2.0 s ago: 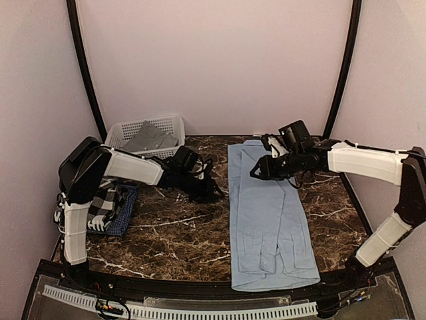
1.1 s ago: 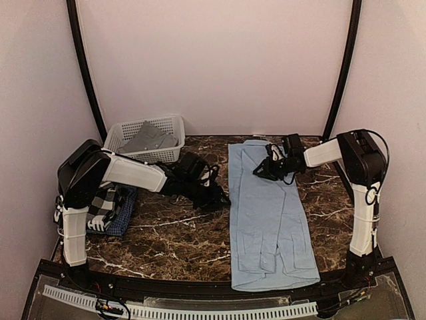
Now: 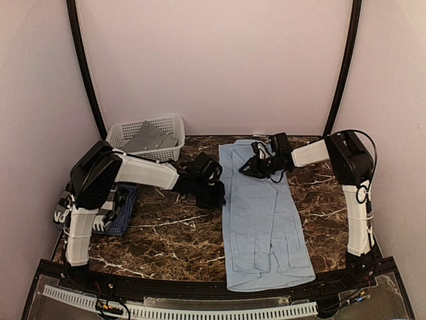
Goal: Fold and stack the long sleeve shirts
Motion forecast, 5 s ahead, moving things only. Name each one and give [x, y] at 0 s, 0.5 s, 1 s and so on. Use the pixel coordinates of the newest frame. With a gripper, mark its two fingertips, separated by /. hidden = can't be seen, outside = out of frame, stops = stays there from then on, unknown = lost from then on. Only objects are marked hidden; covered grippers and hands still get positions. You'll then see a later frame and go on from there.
light blue shirt: [261, 221] [233, 221] [232, 221] [232, 221] [234, 217] [236, 210] [236, 209] [236, 210] [232, 211] [228, 212] [228, 212]
robot's left gripper: [223, 203]/[223, 202] [197, 201]/[197, 201] [190, 196]/[197, 195] [206, 180]/[212, 177] [209, 200]/[215, 198] [211, 189]/[216, 187] [215, 206]/[221, 204] [210, 255]/[216, 255] [201, 255]/[206, 254] [189, 252]/[196, 251] [181, 255]/[191, 254]
robot's right gripper: [240, 172]/[244, 174] [217, 167]/[222, 170] [219, 155]/[225, 158] [231, 175]/[236, 177] [234, 186]/[238, 188] [233, 175]/[237, 178] [249, 187]/[256, 189] [261, 230]/[268, 231] [261, 245]/[268, 245] [270, 252]/[277, 252] [268, 255]/[275, 255]

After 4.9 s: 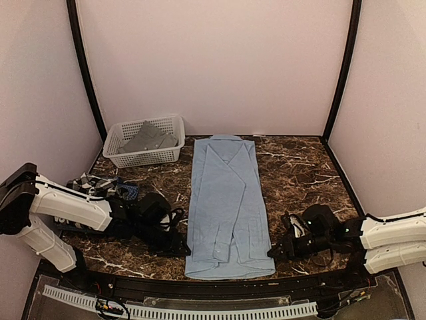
light blue shirt: [228, 212] [229, 212] [229, 212] [229, 212] [229, 212] [229, 208] [226, 192] [226, 177] [226, 172] stops
robot's left gripper: [181, 255]/[190, 253] [190, 255]/[198, 253] [188, 260]/[196, 256] [192, 262]/[197, 259] [196, 259]/[197, 259] [199, 253]/[199, 253] [195, 222]/[195, 222] [198, 185]/[198, 185] [199, 182]/[199, 181] [196, 180]/[200, 172] [196, 176]/[202, 162]
robot's right gripper: [268, 255]/[276, 255] [266, 255]/[272, 256] [268, 257]/[272, 258] [268, 258]/[271, 259] [267, 255]/[269, 256] [267, 251]/[267, 251] [260, 220]/[260, 220] [251, 185]/[251, 186] [251, 178]/[251, 178] [251, 170]/[254, 173] [256, 158]/[262, 163]

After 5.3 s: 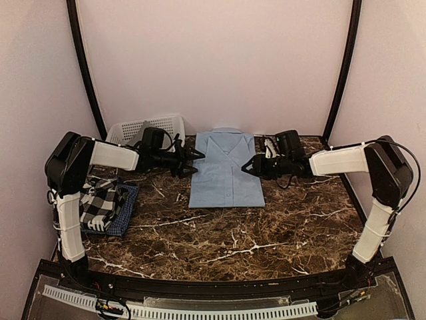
robot's left gripper: [197, 170]/[203, 157] [194, 174]/[199, 167] [192, 181]/[197, 176] [193, 184]/[199, 180] [201, 175]/[207, 172] [198, 175]/[206, 171] [187, 177]/[195, 173] [179, 208]/[187, 205] [181, 209]/[189, 206] [183, 212]/[191, 209] [186, 208]/[194, 205]
robot's right gripper: [242, 169]/[249, 172] [225, 173]/[230, 174] [227, 179]/[236, 178] [238, 164]/[244, 164] [250, 171]/[255, 171] [256, 167]/[264, 168] [262, 198]/[268, 199] [262, 202]/[268, 203] [262, 205]/[269, 206] [261, 205]/[267, 205] [260, 205]/[265, 206]

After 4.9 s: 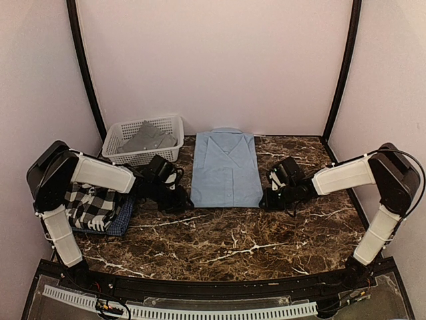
light blue shirt: [226, 170] [226, 171] [227, 181] [227, 199] [228, 196] [229, 182] [227, 192] [228, 222] [227, 212] [226, 205] [226, 205]
robot's left gripper: [185, 209]/[193, 206] [192, 207]/[193, 206] [192, 216]/[193, 216] [187, 238]/[187, 238] [188, 215]/[189, 215] [202, 164]/[202, 164] [202, 184]/[202, 184] [189, 204]/[190, 204] [188, 183]/[188, 183] [178, 173]/[189, 168] [193, 177]/[200, 175]
robot's right gripper: [260, 205]/[265, 206] [261, 206]/[262, 207] [267, 214]/[267, 214] [267, 229]/[267, 229] [269, 197]/[269, 197] [260, 167]/[260, 167] [259, 184]/[259, 184] [263, 196]/[263, 196] [264, 184]/[264, 184] [260, 171]/[270, 173] [254, 175]/[257, 175]

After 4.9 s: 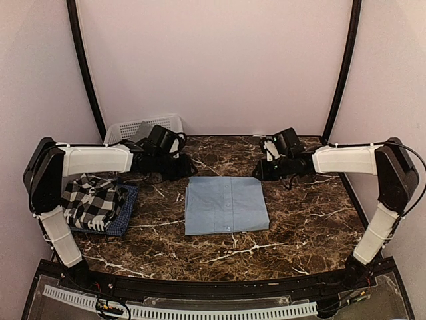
robot's left gripper: [189, 174]/[197, 172] [201, 187]/[207, 185] [189, 185]/[194, 184] [183, 182]/[192, 179] [177, 201]/[189, 197] [181, 211]/[193, 206] [181, 212]/[191, 209] [186, 212]/[193, 209] [194, 211]/[194, 211] [185, 213]/[186, 213] [180, 207]/[180, 207]
robot's right gripper: [253, 174]/[258, 174] [249, 179]/[252, 179] [249, 178]/[253, 178] [248, 162]/[257, 161] [234, 197]/[244, 194] [245, 205]/[255, 203] [258, 226]/[265, 224] [258, 224]/[265, 222] [256, 213]/[264, 212] [261, 201]/[267, 200] [257, 203]/[261, 203]

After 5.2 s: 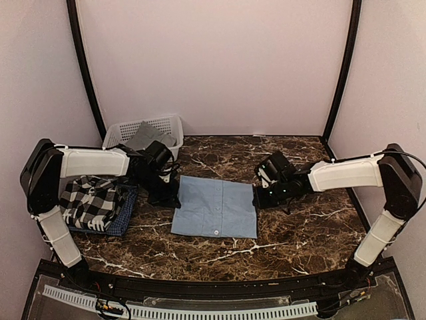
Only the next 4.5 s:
light blue shirt: [216, 208] [213, 205] [203, 195] [186, 175] [178, 170] [191, 172] [237, 192] [243, 194] stops
robot's left gripper: [179, 206]/[179, 206] [178, 200]/[178, 200] [180, 183]/[181, 183] [188, 151]/[188, 151] [190, 150]/[191, 150] [197, 151]/[198, 151] [261, 180]/[272, 175] [226, 159]/[238, 153] [199, 203]/[210, 199] [206, 205]/[213, 203]
robot's right gripper: [253, 203]/[258, 203] [251, 210]/[255, 210] [238, 207]/[241, 206] [187, 200]/[191, 200] [181, 203]/[184, 205] [211, 197]/[216, 200] [273, 159]/[289, 167] [272, 184]/[289, 187] [272, 195]/[284, 196] [270, 193]/[278, 194]

